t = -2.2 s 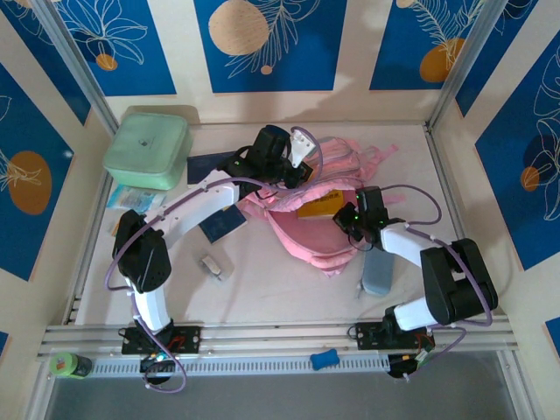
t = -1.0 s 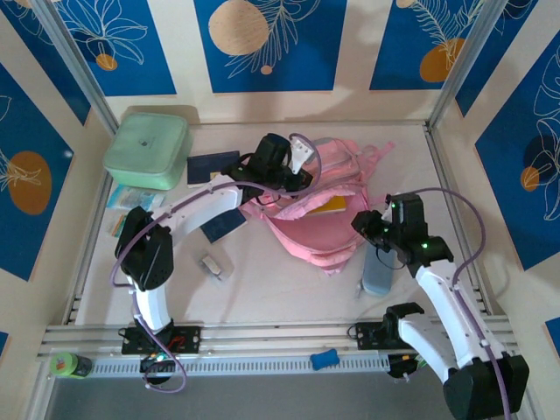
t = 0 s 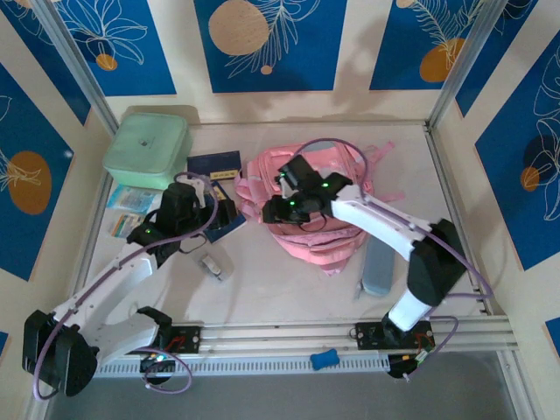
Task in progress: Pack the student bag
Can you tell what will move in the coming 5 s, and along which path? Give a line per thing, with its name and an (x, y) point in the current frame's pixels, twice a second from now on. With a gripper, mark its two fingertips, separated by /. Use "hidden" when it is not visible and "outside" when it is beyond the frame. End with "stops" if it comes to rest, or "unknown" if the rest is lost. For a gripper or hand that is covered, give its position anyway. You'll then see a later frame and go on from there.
blue book with yellow label: (215, 212) (215, 212) (215, 212) (212, 213) (207, 214) stops
robot's left gripper: (214, 209)/(233, 206) (187, 229)/(204, 221) (192, 230)/(204, 222) (185, 229)/(195, 220) stops
robot's right gripper: (268, 219)/(280, 219) (241, 217)/(253, 217) (234, 213)/(247, 212) (227, 219)/(241, 217) (226, 223)/(240, 222) (224, 221)/(238, 220) (215, 221)/(229, 221) (218, 222)/(232, 222) (211, 220)/(225, 219) (212, 219)/(222, 219) (214, 216)/(219, 216)

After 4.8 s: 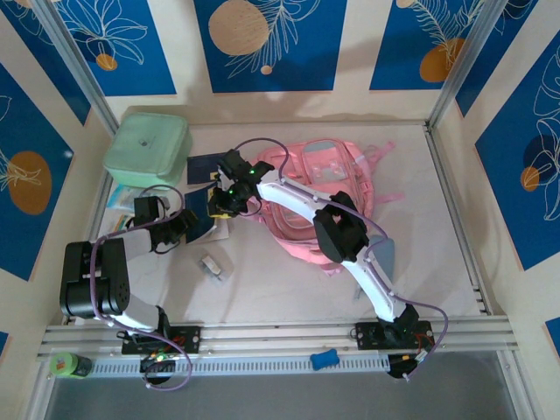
blue book with yellow label: (204, 213) (204, 212) (219, 200) (248, 183) (285, 191) (289, 190) (286, 187) (290, 186) (297, 186) (312, 188) (351, 197)
robot's left gripper: (187, 228)/(195, 220) (187, 228)/(196, 219) (181, 210)/(195, 198) (199, 200)/(210, 190) (246, 205)/(251, 199) (271, 200)/(273, 196) (276, 196)/(277, 196) (281, 189)/(282, 188) (277, 185)/(278, 184) (264, 194)/(276, 196) (292, 209)/(304, 222)
robot's right gripper: (213, 216)/(218, 216) (217, 216)/(217, 216) (223, 198)/(224, 198) (266, 194)/(267, 194) (306, 199)/(306, 199) (308, 204)/(308, 204) (308, 205)/(310, 206) (301, 204)/(306, 210) (303, 204)/(304, 205) (324, 211)/(325, 212) (357, 218)/(358, 219)

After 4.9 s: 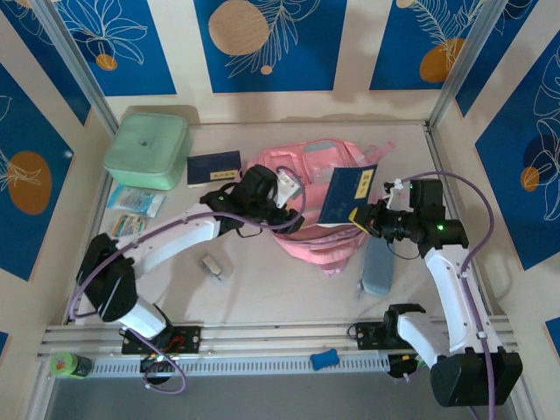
blue book with yellow label: (347, 195) (367, 205) (373, 204) (373, 203) (374, 202) (367, 208) (363, 215) (347, 212) (321, 200) (319, 197) (317, 195)
robot's left gripper: (288, 207)/(300, 219) (308, 209)/(317, 224) (318, 213)/(325, 225) (320, 214)/(321, 215) (316, 180)/(317, 181) (313, 171)/(313, 172) (311, 167)/(311, 168) stops
robot's right gripper: (352, 217)/(353, 218) (368, 224)/(369, 225) (373, 223)/(374, 224) (373, 222)/(374, 223) (376, 224)/(378, 225) (355, 233)/(356, 234) (373, 240)/(374, 241) (345, 233)/(346, 234) (325, 214)/(325, 215) (330, 209)/(338, 219) (326, 234)/(326, 234)

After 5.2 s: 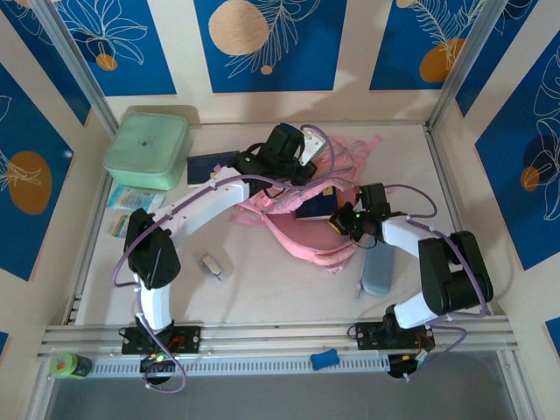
pink backpack: (310, 198) (310, 198) (310, 198) (310, 198) (310, 198) (310, 198) (322, 195) (328, 194) (335, 193) stops
robot's left gripper: (311, 166)/(312, 167) (311, 167)/(312, 168) (311, 182)/(314, 184) (257, 187)/(271, 193) (199, 200)/(215, 198) (188, 196)/(201, 190) (187, 181)/(199, 174) (191, 188)/(201, 182) (209, 194)/(224, 188) (204, 167)/(220, 164) (202, 162)/(220, 157)
robot's right gripper: (332, 222)/(332, 222) (337, 207)/(338, 208) (356, 195)/(363, 201) (300, 202)/(312, 205) (242, 209)/(253, 209) (232, 206)/(239, 206) (245, 193)/(252, 193) (254, 188)/(260, 188) (263, 184)/(269, 185) stops

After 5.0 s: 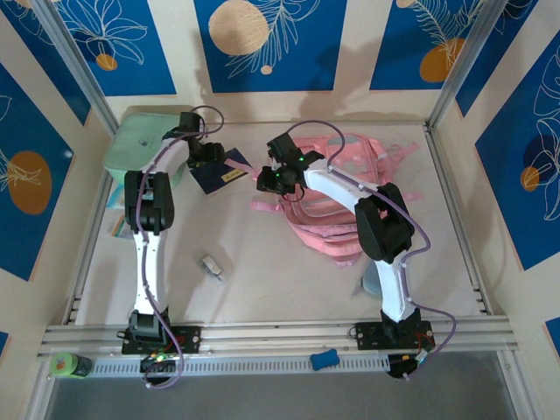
dark navy book with yellow label: (221, 171) (224, 180) (225, 186) (224, 194) (223, 201) (221, 206) (221, 207) (221, 207) (220, 206) (220, 206) (223, 202)
robot's left gripper: (202, 162)/(220, 158) (201, 184)/(219, 178) (199, 194)/(217, 188) (202, 189)/(217, 183) (206, 215)/(219, 210) (198, 226)/(213, 219) (204, 224)/(217, 217) stops
robot's right gripper: (262, 187)/(269, 188) (261, 190)/(268, 191) (255, 198)/(264, 199) (237, 198)/(247, 199) (237, 206)/(247, 207) (240, 216)/(252, 216) (235, 211)/(247, 211) (231, 207)/(242, 208) (227, 203)/(235, 204) (230, 207)/(234, 207) (230, 204)/(231, 204)

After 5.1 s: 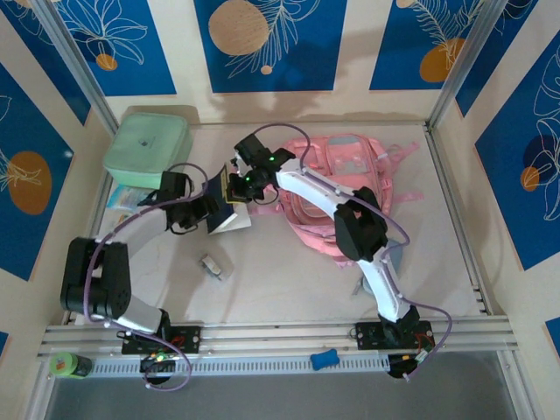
dark navy book with yellow label: (224, 201) (254, 178) (270, 179) (281, 176) (285, 169) (287, 169) (293, 169) (317, 168) (356, 174) (381, 180) (394, 185)
robot's left gripper: (199, 217)/(214, 209) (207, 194)/(220, 183) (250, 190)/(259, 182) (269, 179)/(270, 178) (274, 166)/(275, 165) (275, 170)/(276, 169) (276, 173)/(277, 173) (272, 179)/(282, 179) (305, 189)/(318, 200) (324, 192)/(334, 207) (337, 205)/(345, 220)
robot's right gripper: (231, 200)/(231, 200) (267, 184)/(268, 184) (298, 187)/(298, 188) (302, 190)/(302, 190) (304, 182)/(316, 194) (302, 179)/(306, 187) (300, 189)/(300, 189) (328, 184)/(329, 185) (366, 187)/(367, 188) (387, 194)/(389, 196) (391, 198)/(393, 200)

